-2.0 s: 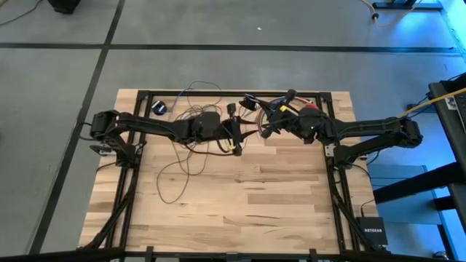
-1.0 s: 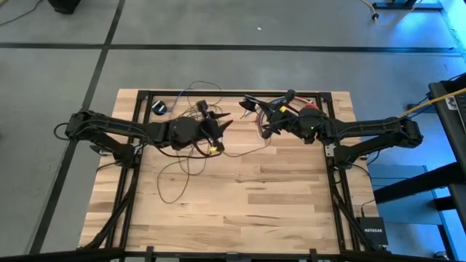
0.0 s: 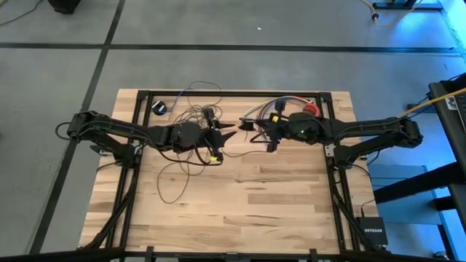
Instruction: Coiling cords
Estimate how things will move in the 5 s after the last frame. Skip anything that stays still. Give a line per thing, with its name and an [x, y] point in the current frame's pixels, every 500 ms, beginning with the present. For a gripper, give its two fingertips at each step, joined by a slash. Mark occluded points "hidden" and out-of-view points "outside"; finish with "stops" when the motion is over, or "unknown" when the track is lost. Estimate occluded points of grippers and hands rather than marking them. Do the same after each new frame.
black corded power adapter: [247, 125] [245, 125] [246, 132] [246, 141] [244, 143] [243, 143] [240, 142] [237, 141] [240, 133] [245, 119] [248, 114]
robot's left gripper: [235, 124]/[236, 130] [236, 122]/[238, 128] [236, 126]/[237, 132] [238, 136]/[238, 142] [239, 134]/[239, 140] [236, 136]/[235, 142] [237, 134]/[236, 140] [237, 136]/[237, 136] [238, 132]/[238, 132] [244, 107]/[244, 107] [245, 109]/[246, 109]
robot's right gripper: [254, 121]/[255, 121] [253, 121]/[253, 120] [252, 126]/[252, 126] [252, 138]/[252, 138] [249, 139]/[249, 139] [248, 137]/[248, 136] [246, 137]/[246, 137] [243, 136]/[243, 134] [268, 123]/[270, 114] [273, 129]/[277, 122] [271, 130]/[275, 123]

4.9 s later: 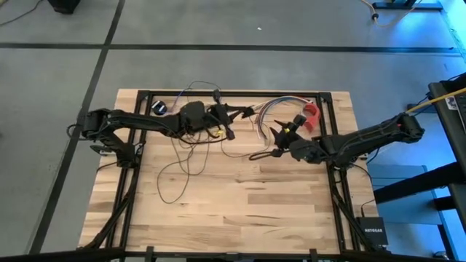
black corded power adapter: [248, 112] [248, 121] [246, 129] [246, 137] [246, 142] [245, 141] [261, 111] [265, 101] [267, 91] stops
robot's left gripper: [245, 107]/[245, 108] [247, 116]/[247, 116] [246, 124]/[246, 124] [245, 135]/[245, 135] [246, 137]/[246, 137] [246, 135]/[246, 137] [237, 118]/[240, 127] [244, 114]/[247, 123] [248, 114]/[251, 123] [248, 114]/[251, 123] [252, 119]/[253, 128]
robot's right gripper: [270, 128]/[275, 121] [263, 142]/[266, 135] [267, 125]/[270, 117] [256, 140]/[256, 131] [250, 141]/[250, 134] [250, 136]/[250, 135] [268, 109]/[268, 108] [273, 97]/[273, 97] [272, 90]/[272, 90] [276, 91]/[276, 91] [275, 92]/[275, 92]

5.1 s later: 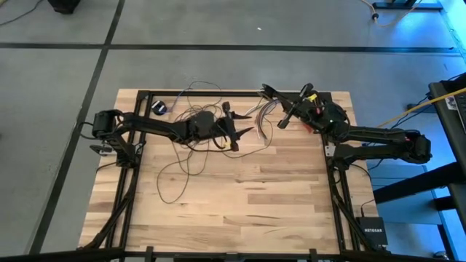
black corded power adapter: [267, 94] [267, 94] [266, 95] [264, 98] [264, 98] [262, 100] [259, 103] [256, 105] [253, 104] [250, 103] [249, 103]
robot's left gripper: [252, 118]/[253, 127] [261, 121]/[263, 130] [264, 114]/[267, 123] [262, 113]/[263, 117] [261, 113]/[261, 114] [251, 104]/[251, 104] [241, 96]/[241, 96] [248, 107]/[248, 107] [256, 114]/[257, 114] stops
robot's right gripper: [275, 92]/[275, 92] [275, 93]/[275, 92] [274, 94]/[274, 93] [273, 96]/[273, 95] [272, 96]/[273, 95] [270, 100]/[270, 99] [267, 104]/[267, 104] [264, 101]/[264, 101] [259, 100]/[259, 99] stops

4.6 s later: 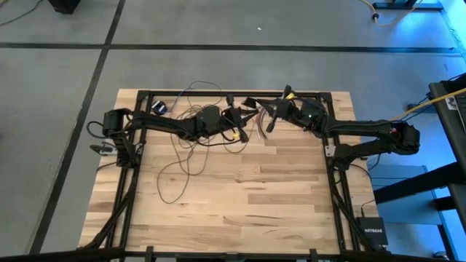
robot's left gripper: [259, 114]/[259, 114] [255, 112]/[257, 118] [253, 115]/[254, 121] [248, 121]/[250, 127] [239, 102]/[242, 108] [240, 101]/[243, 108] [242, 107]/[244, 113] [242, 109]/[244, 115] stops
robot's right gripper: [257, 99]/[257, 99] [257, 100]/[257, 100] [257, 101]/[257, 100] [257, 101]/[257, 101] [257, 101]/[257, 101] [256, 105]/[256, 105] [252, 108]/[253, 108] stops

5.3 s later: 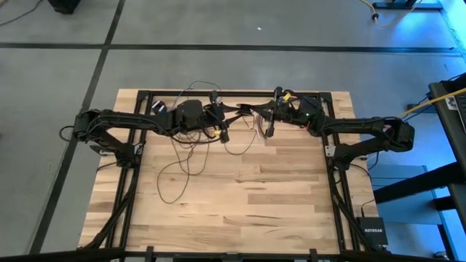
robot's left gripper: [241, 111]/[243, 117] [227, 119]/[229, 125] [239, 132]/[240, 138] [249, 126]/[251, 131] [249, 126]/[250, 129] [256, 125]/[256, 126] [256, 119]/[256, 119] [244, 111]/[244, 111] [233, 104]/[234, 105] [236, 110]/[236, 110] [244, 111]/[244, 112]

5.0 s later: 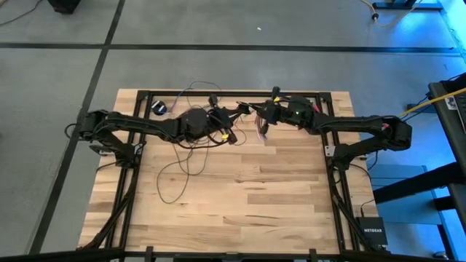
black corded power adapter: [244, 109] [244, 107] [245, 105] [245, 104] [245, 103] [245, 103] [245, 106] [245, 108] [245, 117] stops
robot's left gripper: [244, 111]/[244, 112] [253, 114]/[253, 114] [250, 110]/[252, 115] [250, 114]/[252, 120] [247, 118]/[249, 123] [246, 117]/[249, 123] [232, 123]/[234, 134] [227, 133]/[228, 143] [237, 113]/[238, 123] [239, 105]/[241, 116] [242, 115]/[242, 116]
robot's right gripper: [249, 104]/[250, 103] [247, 101]/[248, 100] [247, 101]/[247, 100] [246, 101]/[246, 100] [246, 101]/[246, 101] [246, 101]/[246, 101] [246, 103]/[246, 102] [246, 105]/[246, 104] [244, 115]/[244, 114] stops

